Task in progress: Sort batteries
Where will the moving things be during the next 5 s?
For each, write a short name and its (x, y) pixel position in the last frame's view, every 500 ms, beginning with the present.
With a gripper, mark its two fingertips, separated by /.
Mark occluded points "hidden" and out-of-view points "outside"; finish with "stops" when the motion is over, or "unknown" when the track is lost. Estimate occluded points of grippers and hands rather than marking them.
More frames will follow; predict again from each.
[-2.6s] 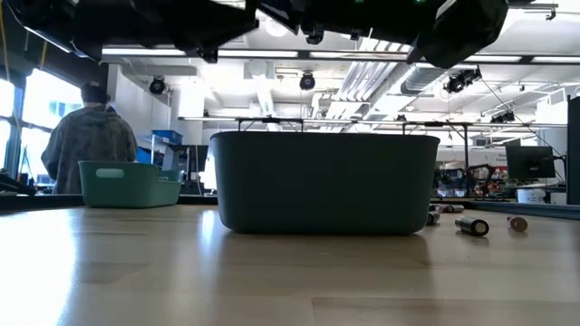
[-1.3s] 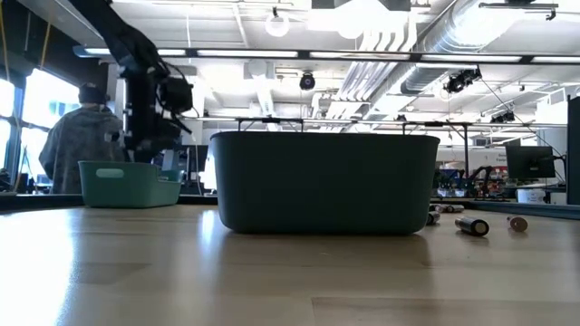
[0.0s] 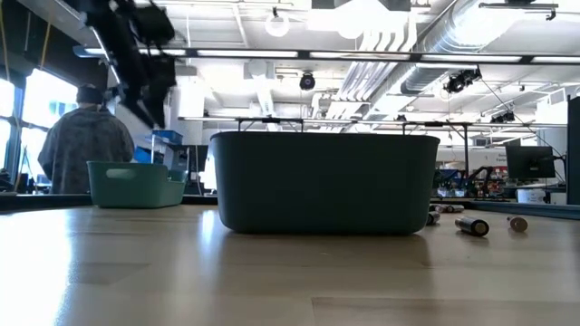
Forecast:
copper-top black battery: (517, 224) (517, 224) (517, 224) (524, 224) (491, 188) (449, 148) hidden hidden hidden hidden hidden
robot's left gripper: (155, 125)/(164, 126) (177, 106)/(182, 102) (182, 101)/(187, 96) (184, 103)/(189, 98) (185, 111)/(191, 107) (212, 95)/(215, 88) outside outside outside outside outside
robot's right gripper: outside outside (491, 170)/(514, 184) (507, 224)/(534, 231) (508, 227)/(510, 227) (384, 71)/(386, 71) outside outside outside stops

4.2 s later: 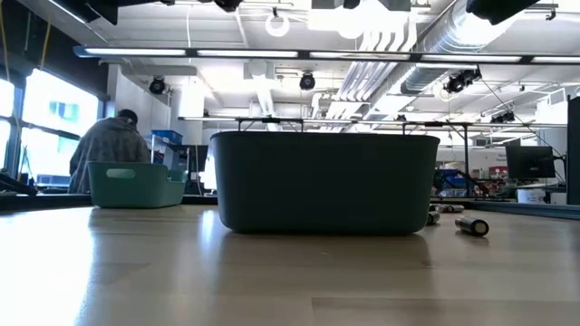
copper-top black battery: hidden hidden hidden (243, 70) (180, 110) (133, 139) hidden hidden hidden hidden hidden
robot's left gripper: outside outside outside (259, 75)/(259, 76) (148, 108)/(148, 108) (119, 153)/(119, 154) (129, 172)/(129, 173) (137, 174)/(136, 179) (157, 137)/(160, 142) (213, 74)/(216, 72) (221, 76)/(223, 72)
robot's right gripper: outside outside outside outside outside outside outside outside (345, 29)/(352, 35) (430, 93)/(434, 108) (439, 148)/(454, 156)

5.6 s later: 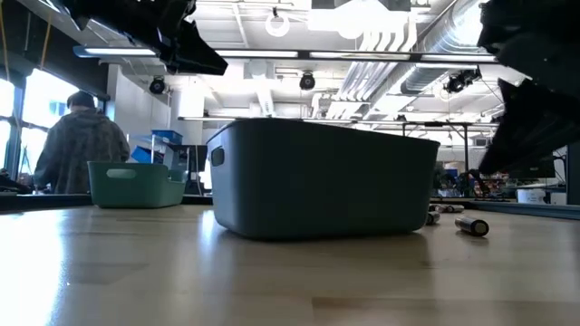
black and silver battery: (471, 226) (471, 226) (468, 140) (466, 60) hidden hidden hidden hidden hidden hidden hidden
robot's left gripper: (224, 72)/(226, 67) (224, 70)/(226, 65) (220, 76)/(221, 72) (237, 36)/(230, 30) outside outside outside outside outside outside outside
robot's right gripper: (485, 174)/(503, 172) (458, 214)/(481, 216) (497, 231)/(502, 229) (447, 26)/(447, 28) outside outside outside outside outside outside outside

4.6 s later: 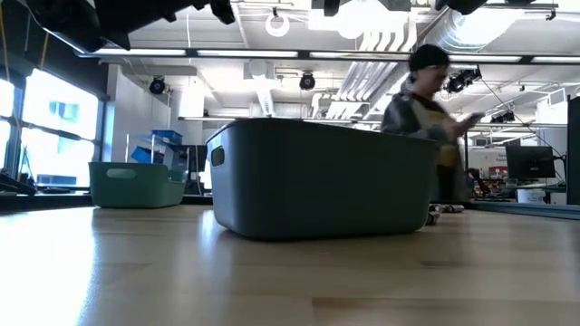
black and silver battery: hidden hidden (199, 92) (170, 129) hidden hidden hidden hidden hidden hidden hidden
robot's left gripper: outside outside (203, 88)/(205, 88) (169, 156)/(170, 156) (149, 190)/(150, 191) (143, 200)/(145, 202) (154, 181)/(159, 186) (189, 125)/(195, 127) (196, 117)/(201, 116) (202, 109)/(208, 108) (205, 106)/(211, 104)
robot's right gripper: outside (281, 8)/(288, 20) (315, 13)/(323, 24) (315, 14)/(323, 25) (315, 14)/(323, 26) (316, 15)/(323, 27) (316, 16)/(323, 26) (470, 116)/(466, 119) (469, 171)/(458, 169) (437, 201)/(424, 198) (432, 233)/(418, 231)

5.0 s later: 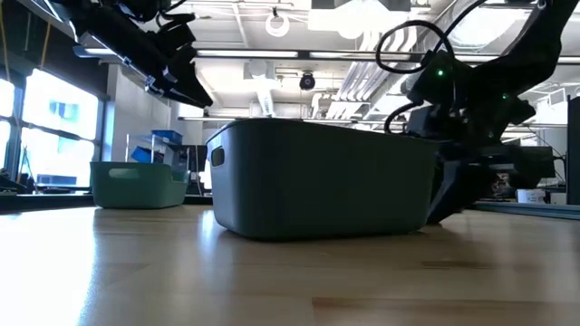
black and silver battery: (430, 218) (430, 218) (381, 129) hidden hidden hidden hidden hidden hidden hidden (207, 85)
robot's left gripper: (205, 106)/(211, 104) (205, 106)/(210, 105) (226, 101)/(230, 100) (236, 45)/(232, 38) (235, 20)/(226, 10) (233, 13)/(220, 0) (223, 4)/outside outside outside (230, 9)/(227, 7) (218, 72)/(219, 71)
robot's right gripper: (432, 233)/(418, 231) (429, 238)/(427, 238) (376, 129)/(377, 130) (333, 1)/(333, 4) outside outside (223, 8)/(226, 10) (222, 6)/(224, 7) (221, 7)/(224, 8) (220, 21)/(224, 24) (273, 70)/(287, 67)

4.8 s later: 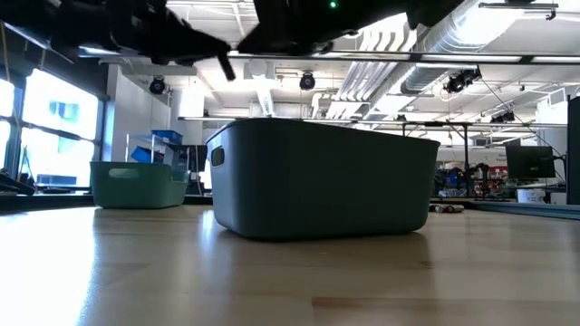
black and silver battery: (225, 66) (181, 114) hidden hidden hidden hidden hidden hidden hidden hidden hidden
robot's left gripper: (229, 48)/(227, 47) (187, 101)/(189, 101) (163, 174)/(165, 174) (155, 197)/(158, 197) (157, 191)/(163, 194) (177, 129)/(184, 130) (195, 119)/(201, 117) (196, 129)/(201, 126) stops
robot's right gripper: (241, 51)/(253, 53) (275, 68)/(288, 65) (276, 70)/(289, 66) (276, 70)/(289, 66) (278, 70)/(291, 66) (339, 109)/(347, 109) (438, 190)/(452, 185) (446, 201)/(462, 198) (453, 208)/(471, 205) (460, 212)/(473, 211) (450, 208)/(452, 207)

